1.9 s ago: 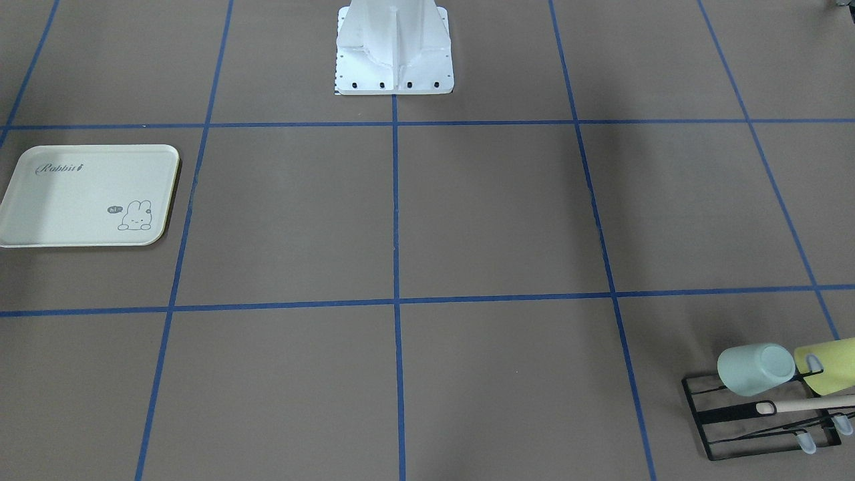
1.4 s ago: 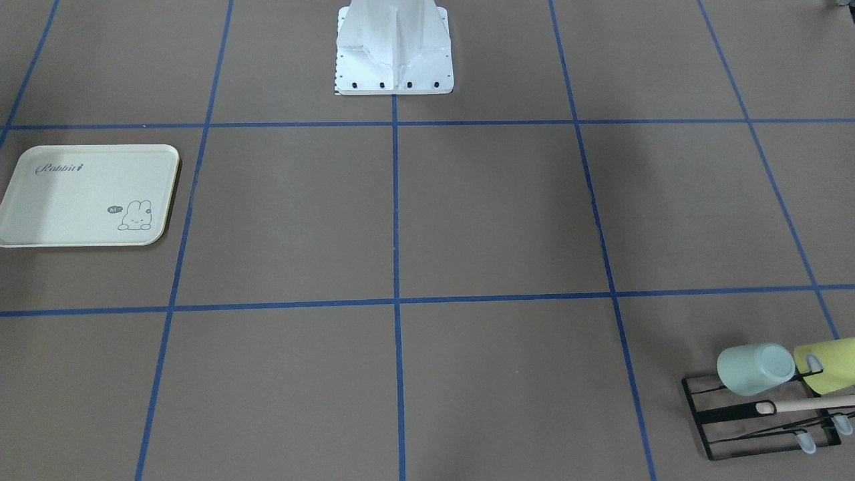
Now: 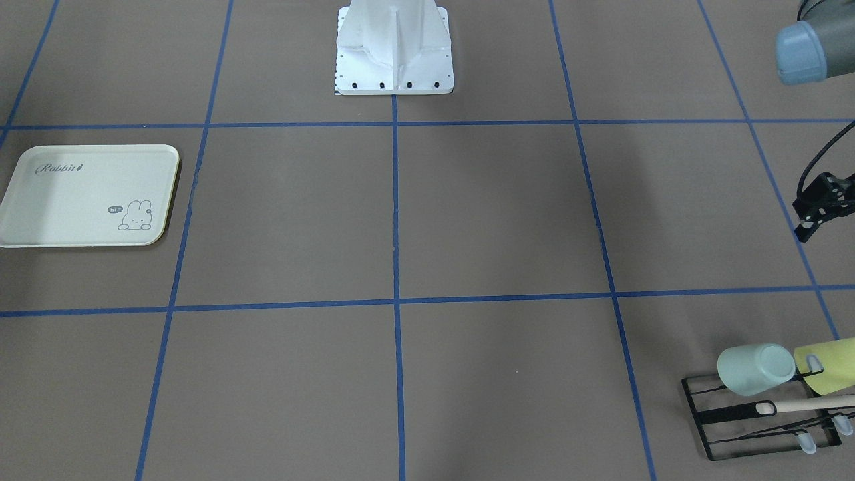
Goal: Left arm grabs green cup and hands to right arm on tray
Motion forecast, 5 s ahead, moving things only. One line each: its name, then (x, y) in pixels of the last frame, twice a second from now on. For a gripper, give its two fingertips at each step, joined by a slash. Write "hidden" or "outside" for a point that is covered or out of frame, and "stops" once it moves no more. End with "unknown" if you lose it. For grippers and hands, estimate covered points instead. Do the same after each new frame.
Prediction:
robot's left gripper: outside/(799, 237) (842, 273)/(783, 278) (804, 293)/(748, 304) (800, 324)/(745, 335) (798, 350)/(744, 361) (794, 358)/(740, 369) (786, 357)/(733, 368) (784, 357)/(731, 368) (783, 358)/(732, 368) (784, 359)/(732, 369) (783, 366)/(731, 376)

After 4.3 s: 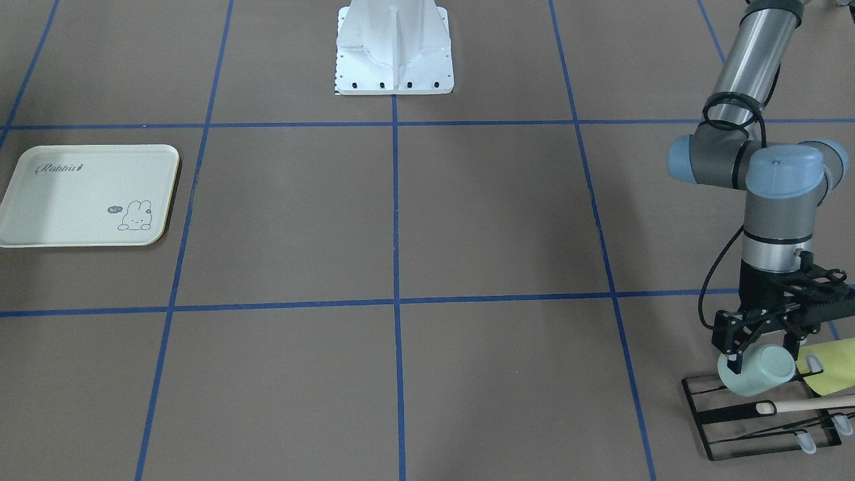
pale green cup: (755, 369) (755, 369) (755, 369) (759, 370) (770, 372) (782, 374) (800, 372) (817, 370) (794, 372) (762, 375) (731, 378)
robot's left gripper: (784, 358)/(732, 368) (782, 363)/(731, 374) (784, 367)/(733, 377) (784, 370)/(739, 380) (788, 374)/(749, 382) (810, 378)/(770, 387) (815, 373)/(773, 382) (850, 369)/(806, 378) outside/(838, 380) outside/(826, 393) (767, 375)/(737, 389)

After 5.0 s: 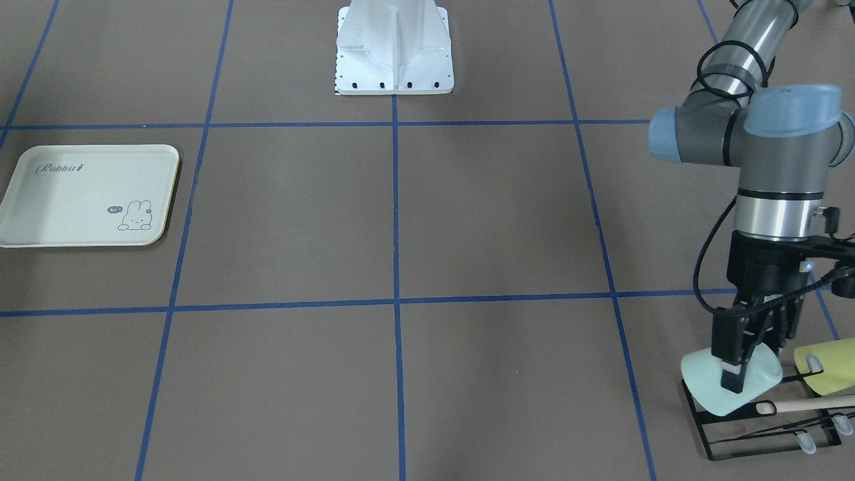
pale green cup: (729, 378) (656, 348) (587, 317) (525, 284) (463, 252) (429, 194) (395, 137) (382, 111) (378, 99) (372, 90) (362, 86)
robot's left gripper: (763, 375)/(733, 388) (685, 353)/(662, 366) (608, 314)/(589, 323) (530, 277)/(514, 282) (466, 236)/(452, 238) (431, 181)/(416, 181) (409, 142)/(394, 143) (397, 119)/(389, 125) (392, 112)/(387, 121) (386, 105)/(381, 114) (374, 96)/(367, 105)
robot's right gripper: outside outside (34, 277)/outside (137, 239)/(109, 262) (195, 186)/(173, 224) (236, 144)/(220, 196) (273, 112)/(263, 170) (287, 96)/(281, 158) (300, 82)/(294, 148) (307, 83)/(302, 144) (308, 86)/(303, 145)

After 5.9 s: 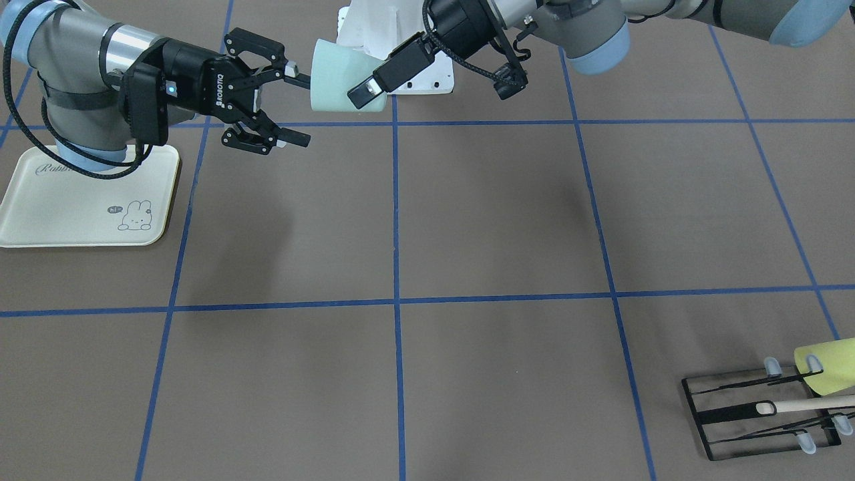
pale green cup: (346, 77) (345, 77) (343, 77) (342, 78) (343, 80) (344, 81) (348, 85) (352, 90) (354, 93) (348, 104) (334, 130)
robot's right gripper: (317, 87)/(312, 142) (327, 91)/(322, 137) (332, 90)/(328, 133) (334, 98)/(331, 128) (335, 100)/(332, 126) (335, 105)/(333, 125) (335, 109)/(334, 123) (335, 113)/(335, 119) (335, 115)/(335, 118) (332, 121)/(332, 124) (319, 148)/(318, 151)

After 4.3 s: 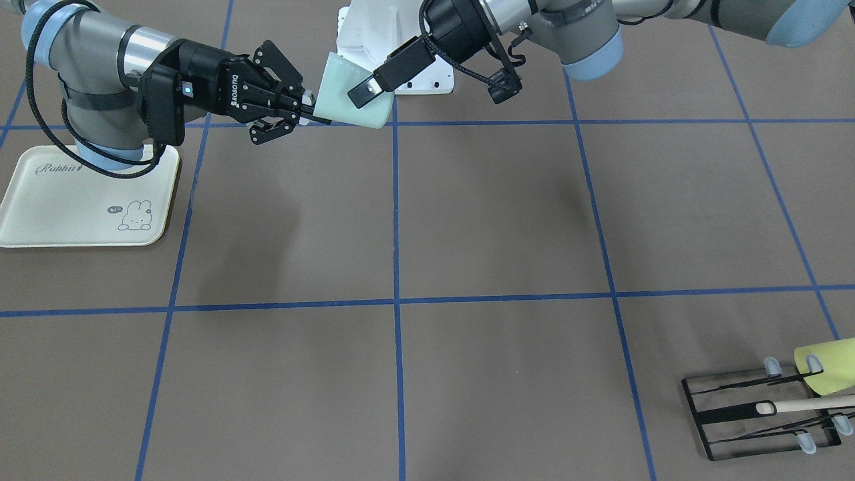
pale green cup: (354, 94) (339, 120) (312, 155) (253, 213) (193, 270) (133, 287) (71, 244) (39, 212) (48, 198) (58, 183) (63, 178)
robot's left gripper: (367, 89)/(356, 100) (369, 90)/(357, 101) (372, 94)/(360, 102) (388, 119)/(362, 113) (437, 162)/(396, 148) (514, 187)/(460, 176) (591, 208)/(530, 204) (671, 215)/(608, 215) (728, 207)/(665, 208) (742, 206)/(680, 206) (743, 206)/(681, 206)
robot's right gripper: (334, 117)/(334, 120) (327, 134)/(326, 136) (288, 188)/(287, 190) (213, 271)/(211, 272) (146, 314)/(144, 315) (79, 326)/(76, 327) (42, 274)/(39, 275) (27, 208)/(25, 209) (52, 192)/(50, 193) (67, 188)/(65, 189) (68, 191)/(66, 192)

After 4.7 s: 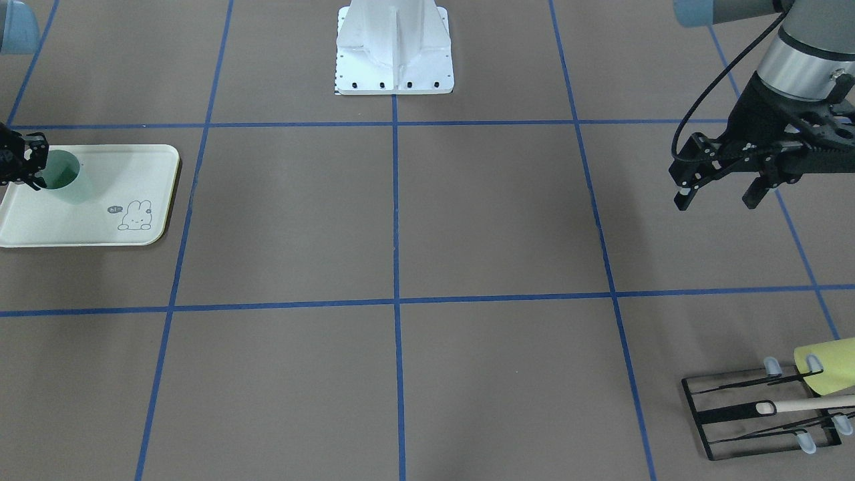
robot's left gripper: (743, 206)/(680, 206) (743, 206)/(681, 206) (747, 205)/(685, 206) (753, 204)/(691, 206) (822, 199)/(756, 200) outside/(849, 174) outside outside outside outside outside
robot's right gripper: (69, 188)/(67, 189) (68, 192)/(66, 193) (85, 184)/(66, 196) (65, 173)/(19, 199) (4, 173)/outside outside outside outside outside outside outside

